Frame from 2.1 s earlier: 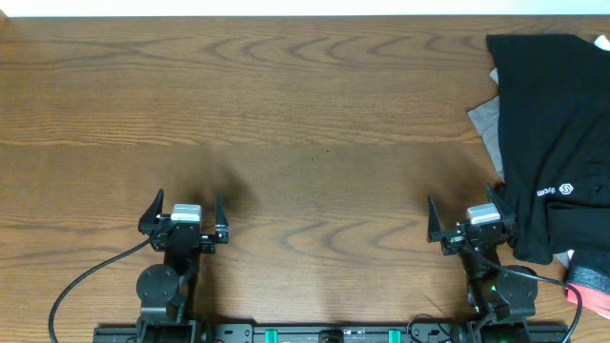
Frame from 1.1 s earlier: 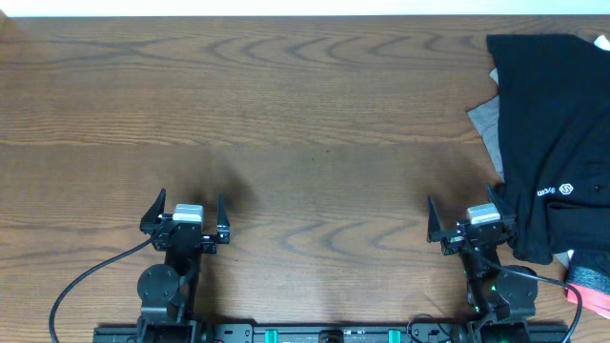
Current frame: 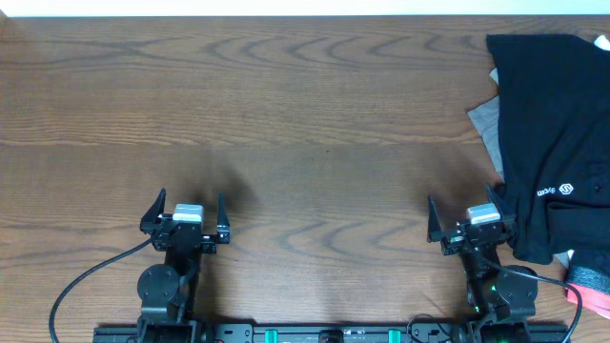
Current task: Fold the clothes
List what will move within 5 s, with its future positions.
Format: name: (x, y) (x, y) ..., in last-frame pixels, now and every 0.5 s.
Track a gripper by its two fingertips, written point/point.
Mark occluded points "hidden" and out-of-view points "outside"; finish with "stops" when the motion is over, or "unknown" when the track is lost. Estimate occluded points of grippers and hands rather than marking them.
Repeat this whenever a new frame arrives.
black polo shirt with white logo: (560, 145) (560, 145) (560, 145) (560, 145) (560, 145) (560, 145) (560, 145) (553, 146) (544, 147) (510, 157) (467, 166)
robot's left gripper: (169, 190)/(221, 194) (170, 191)/(221, 194) (177, 202)/(226, 202) (170, 212)/(222, 208) (169, 209)/(221, 206) (170, 209)/(222, 206) (170, 210)/(222, 206) (169, 201)/(221, 198) (166, 189)/(220, 186) stops
robot's right gripper: (433, 197)/(487, 187) (434, 195)/(485, 189) (445, 193)/(498, 191) (443, 186)/(496, 186) (494, 188)/(548, 208) (495, 215)/(536, 233) (506, 233)/(509, 234) (515, 202)/(515, 202) (452, 159)/(452, 159) (358, 141)/(358, 141) (300, 151)/(340, 130)

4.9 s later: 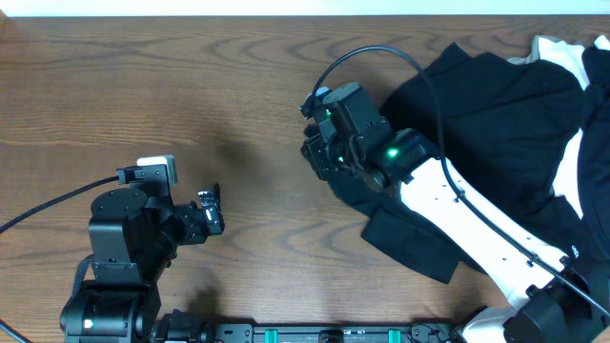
black polo shirt with white logo: (469, 166) (463, 166) (463, 166) (463, 166) (463, 166) (419, 158) (345, 151) (343, 152) (343, 152) (343, 152) (337, 151)
robot's left gripper: (166, 187)/(219, 184) (196, 164)/(243, 164) (285, 175)/(324, 181) (322, 191)/(357, 197) (342, 193)/(343, 193) (294, 149)/(295, 149) (183, 132)/(223, 119) (253, 204)/(290, 193) (298, 224)/(330, 219) (314, 235)/(337, 229) (301, 233)/(302, 232)
robot's right gripper: (304, 150)/(324, 139) (367, 136)/(418, 121) (411, 143)/(465, 138) (419, 146)/(474, 142) (422, 151)/(476, 148) (427, 153)/(482, 150) (428, 156)/(482, 152) stops

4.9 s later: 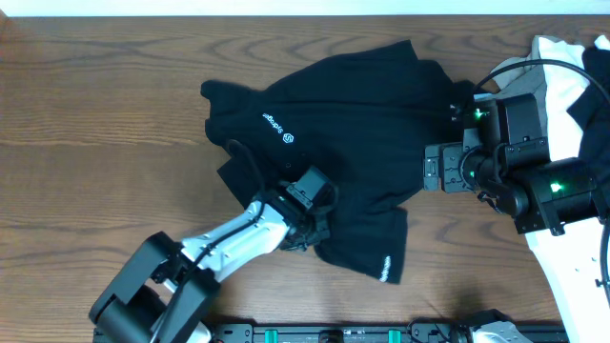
black polo shirt with white logo: (341, 152) (319, 144) (313, 147) (313, 147) (313, 147) (313, 147) (313, 147) (313, 147) (312, 148) (311, 154) (311, 163)
robot's left gripper: (315, 235)/(316, 235) (213, 201)/(214, 201) (206, 208)/(206, 208) (206, 208)/(206, 208) (206, 210)/(207, 209) (206, 214)/(207, 213) (206, 214)/(207, 213) (206, 214)/(207, 213) (206, 215)/(207, 215) (209, 221)/(210, 221) (202, 225)/(203, 225)
robot's right gripper: (428, 159)/(484, 154) (428, 160)/(484, 155) (421, 166)/(471, 163) (430, 188)/(476, 190) (426, 201)/(461, 204) (440, 203)/(440, 203) (430, 204)/(447, 205) (423, 207)/(452, 211) (431, 208)/(431, 208) (449, 177)/(449, 177) (490, 186)/(490, 186)

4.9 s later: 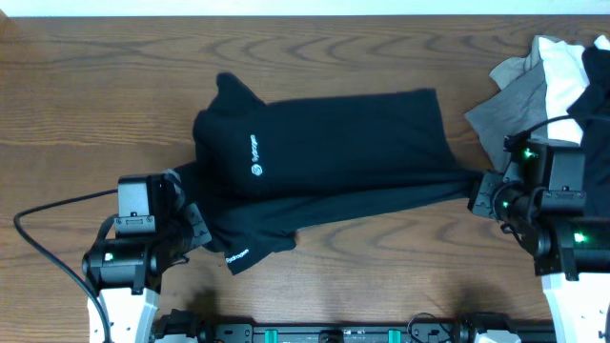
robot's left gripper: (202, 221)/(203, 221) (195, 200)/(196, 200) (199, 196)/(200, 196) (201, 181)/(206, 178) (204, 195)/(212, 192) (191, 203)/(204, 197) (188, 206)/(210, 197) (181, 192)/(182, 192) (167, 205)/(195, 194) (192, 222)/(217, 211) (213, 217)/(214, 216)
robot's right gripper: (487, 184)/(487, 184) (495, 185)/(495, 185) (485, 180)/(485, 180) (469, 166)/(469, 166) (448, 164)/(465, 168) (444, 170)/(458, 173) (440, 170)/(454, 173) (440, 173)/(454, 176) stops

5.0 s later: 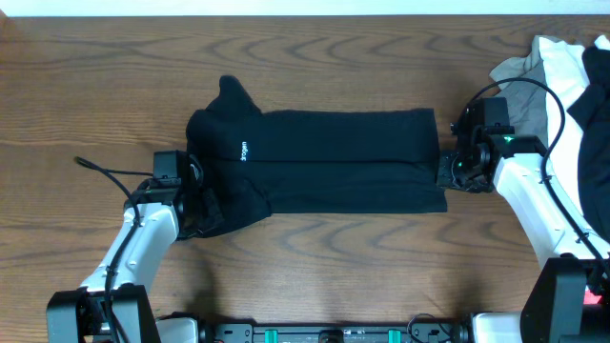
robot's left gripper: (213, 217)/(214, 216) (205, 218)/(220, 211) (203, 234)/(219, 227) (228, 214)/(229, 214) (211, 159)/(237, 151) (203, 189)/(229, 179) (204, 181)/(223, 175) (207, 193)/(226, 186) stops
robot's right gripper: (440, 176)/(454, 179) (440, 178)/(455, 181) (440, 178)/(455, 181) (440, 179)/(455, 182) (440, 179)/(455, 182) (440, 179)/(454, 182) (430, 180)/(436, 181) (420, 188)/(429, 189) (426, 176)/(426, 176) (434, 153)/(446, 154) (429, 167)/(435, 167)

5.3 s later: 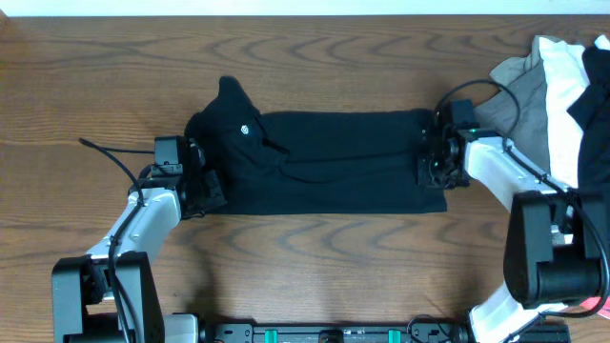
black polo shirt with white logo: (308, 158) (306, 180) (306, 191) (307, 197) stops
robot's left gripper: (207, 198)/(227, 191) (198, 220)/(219, 213) (197, 230)/(215, 225) (200, 170)/(225, 165) (247, 160)/(269, 156) (242, 164)/(264, 159) (248, 161)/(258, 159) (245, 173)/(246, 173) (232, 193)/(233, 192) (223, 200)/(224, 199) (216, 218)/(226, 216)
robot's right gripper: (425, 181)/(430, 181) (436, 209)/(438, 209) (440, 227)/(442, 227) (443, 182)/(464, 186) (437, 181)/(458, 185) stops

